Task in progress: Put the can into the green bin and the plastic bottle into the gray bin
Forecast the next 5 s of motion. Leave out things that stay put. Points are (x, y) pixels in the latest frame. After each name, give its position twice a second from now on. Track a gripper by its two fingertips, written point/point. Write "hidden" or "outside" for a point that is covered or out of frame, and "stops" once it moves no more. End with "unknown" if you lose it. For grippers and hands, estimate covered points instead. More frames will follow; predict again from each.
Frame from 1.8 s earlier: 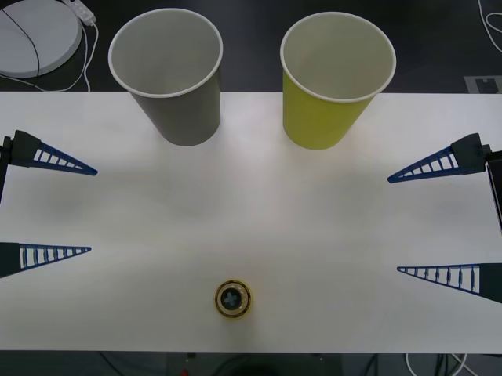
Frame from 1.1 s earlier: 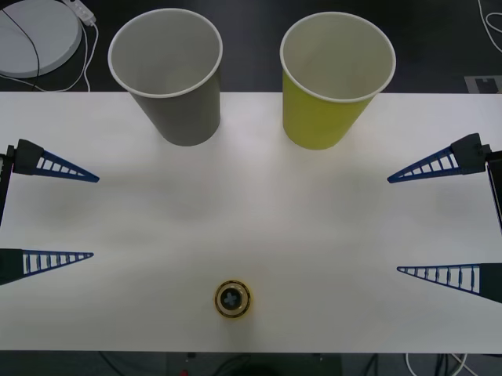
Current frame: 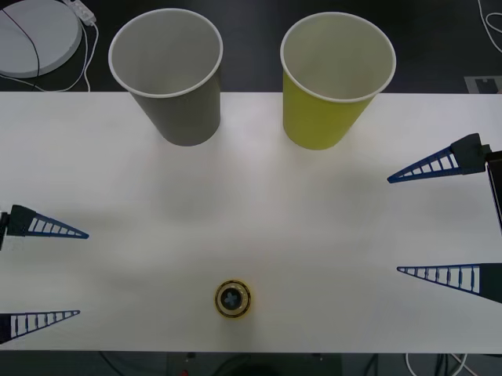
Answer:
robot's left gripper: (77, 310)/(87, 240) (106, 324)/(112, 256) (149, 332)/(151, 266) (178, 335)/(180, 269) (204, 334)/(202, 268) (227, 341)/(224, 274) (242, 335)/(237, 269) (253, 332)/(247, 267) (258, 330)/(251, 267) (259, 322)/(253, 272) (258, 305)/(256, 288)

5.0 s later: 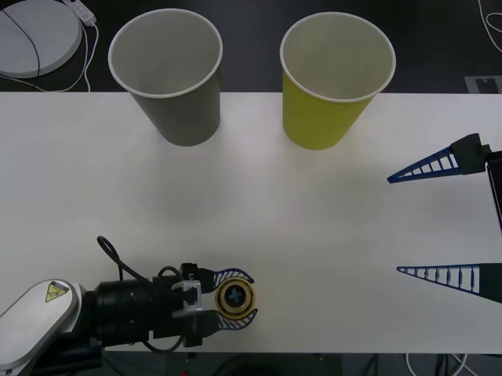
yellow plastic bottle with black cap: (235, 298) (233, 293) (231, 288) (215, 263) (184, 239) (150, 228) (125, 221) (99, 206) (70, 186) (41, 167) (32, 133)
robot's left gripper: (258, 305)/(256, 288) (258, 302)/(256, 285) (255, 295)/(252, 278) (242, 266)/(237, 250) (205, 232)/(197, 218) (171, 217)/(162, 205) (147, 209)/(136, 198) (119, 199)/(109, 188) (86, 186)/(76, 175) (71, 160)/(62, 149) (66, 123)/(56, 112)

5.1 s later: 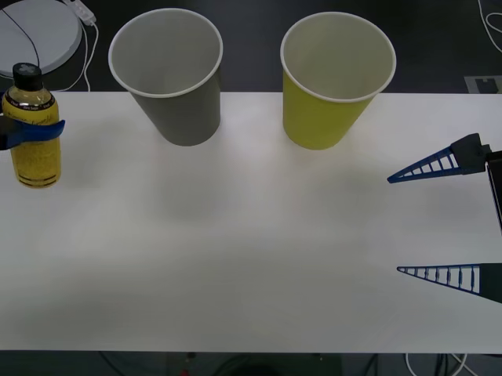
yellow plastic bottle with black cap: (32, 128) (31, 104) (31, 88) (25, 71) (27, 40) (60, 15) (97, 2) (136, 0) (156, 1) (151, 4) (148, 9)
robot's left gripper: (64, 120)/(55, 109) (64, 98)/(55, 87) (67, 88)/(60, 76) (62, 72)/(56, 60) (63, 45)/(58, 33) (100, 19)/(95, 6) (136, 5)/outside (173, 4)/outside (192, 11)/outside (182, 12)/outside (181, 20)/outside

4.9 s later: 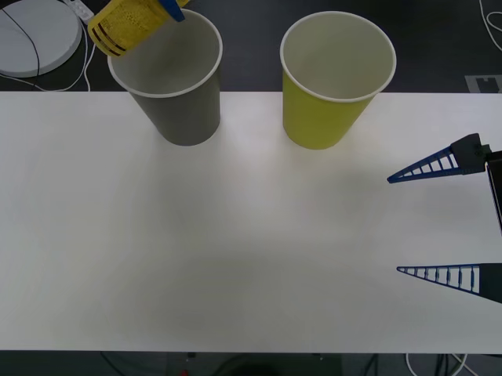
yellow plastic bottle with black cap: (147, 6) (159, 29) (171, 52) (183, 68) (193, 71) (194, 71) (191, 70) (185, 68) (182, 68) (185, 75) (189, 82)
robot's left gripper: (180, 18)/outside (183, 28)/outside (178, 34)/outside (153, 46)/outside (119, 63)/(108, 16) (78, 93)/(74, 44) (71, 124)/(71, 74) (83, 157)/(83, 103) (83, 199)/(88, 138) (74, 242)/(85, 173) (85, 263)/(91, 188)

